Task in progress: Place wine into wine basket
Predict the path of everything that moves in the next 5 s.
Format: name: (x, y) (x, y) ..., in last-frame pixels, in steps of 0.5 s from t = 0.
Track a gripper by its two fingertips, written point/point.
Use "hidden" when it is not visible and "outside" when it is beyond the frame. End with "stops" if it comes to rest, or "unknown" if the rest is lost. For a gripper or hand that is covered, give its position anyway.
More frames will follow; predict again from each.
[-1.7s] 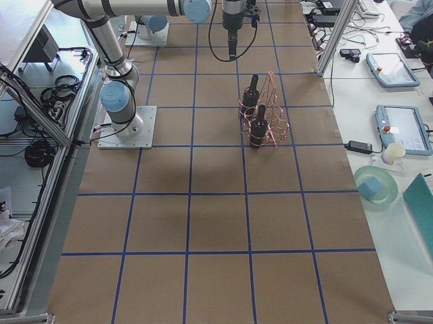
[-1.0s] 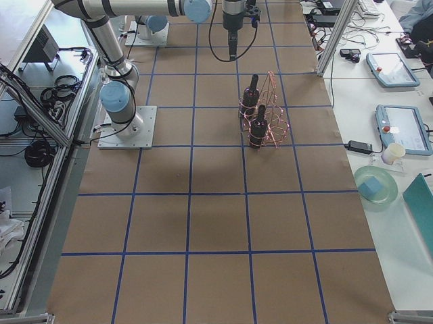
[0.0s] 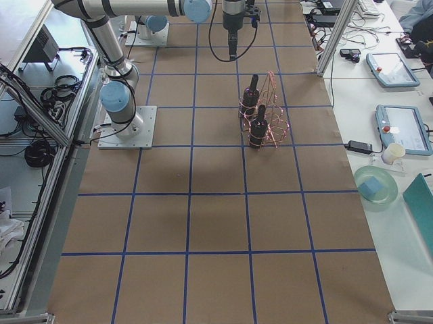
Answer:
robot's left gripper: outside outside outside (238, 2)/(238, 5) (227, 12)/(227, 15) (224, 14)/(223, 17) (223, 14)/(222, 18) (222, 15)/(222, 19) (225, 1)/(226, 10) outside outside
robot's right gripper: (232, 47)/(232, 61) (232, 47)/(232, 61) (233, 47)/(232, 61) (233, 47)/(232, 61) (232, 48)/(232, 61) (232, 48)/(232, 62) (232, 48)/(232, 62) (232, 48)/(232, 62) (232, 48)/(232, 62) (231, 43)/(229, 56) (225, 25)/(223, 37)

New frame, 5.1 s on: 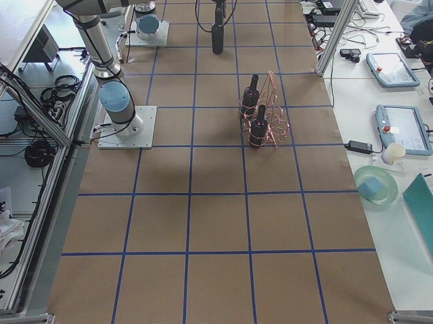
dark wine bottle: (218, 35) (218, 35) (218, 35) (218, 35) (218, 35) (218, 35) (218, 35) (218, 34) (221, 38) (225, 42) (224, 50)
robot's right gripper: (223, 19)/(221, 31) (219, 6)/(216, 18) (214, 1)/(211, 13) (211, 3)/(207, 14) (214, 6)/(211, 17) (216, 11)/(214, 21) (216, 14)/(214, 20) (216, 15)/(215, 19) (219, 12)/(218, 16) (222, 15)/(221, 19) (227, 26)/(227, 30)

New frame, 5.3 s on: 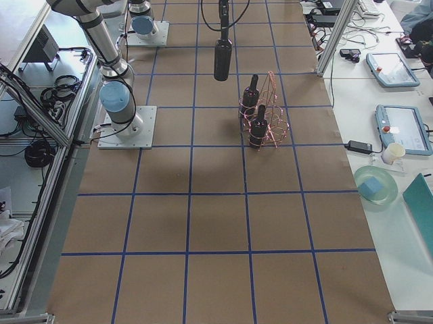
dark wine bottle: (223, 57) (228, 66) (234, 76) (252, 82) (260, 86) (262, 90) (261, 92) (260, 94) (261, 96) (260, 98) (260, 100)
robot's right gripper: (223, 31)/(224, 35) (216, 36)/(217, 41) (229, 48)/(231, 53) (253, 57)/(255, 62) (263, 63)/(266, 68) (262, 66)/(265, 71) (258, 70)/(262, 75) (259, 71)/(263, 76) (260, 71)/(264, 77) (258, 74)/(262, 79) (259, 77)/(263, 82)

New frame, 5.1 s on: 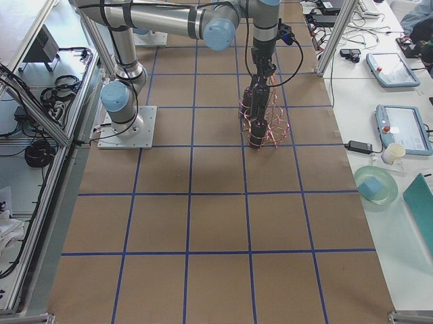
dark wine bottle: (260, 101) (259, 103) (258, 105) (258, 108) (257, 110) (255, 112) (254, 113) stops
robot's right gripper: (259, 77)/(263, 82) (259, 80)/(263, 85) (259, 82)/(263, 87) (259, 83)/(263, 88) (258, 86)/(262, 91) (256, 91)/(260, 96) (254, 93)/(258, 98) (250, 78)/(260, 93) (237, 56)/(245, 71) (222, 31)/(227, 45) (211, 21)/(214, 34)

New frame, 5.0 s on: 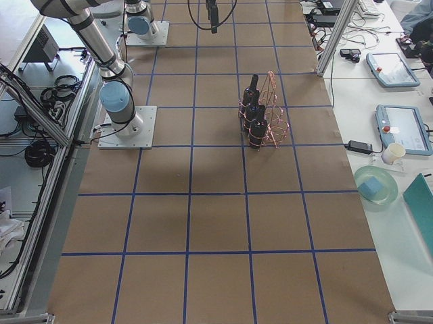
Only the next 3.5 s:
robot's right gripper: (211, 21)/(214, 34) (223, 26)/(227, 39) (230, 29)/(234, 42) (230, 30)/(234, 44) stops

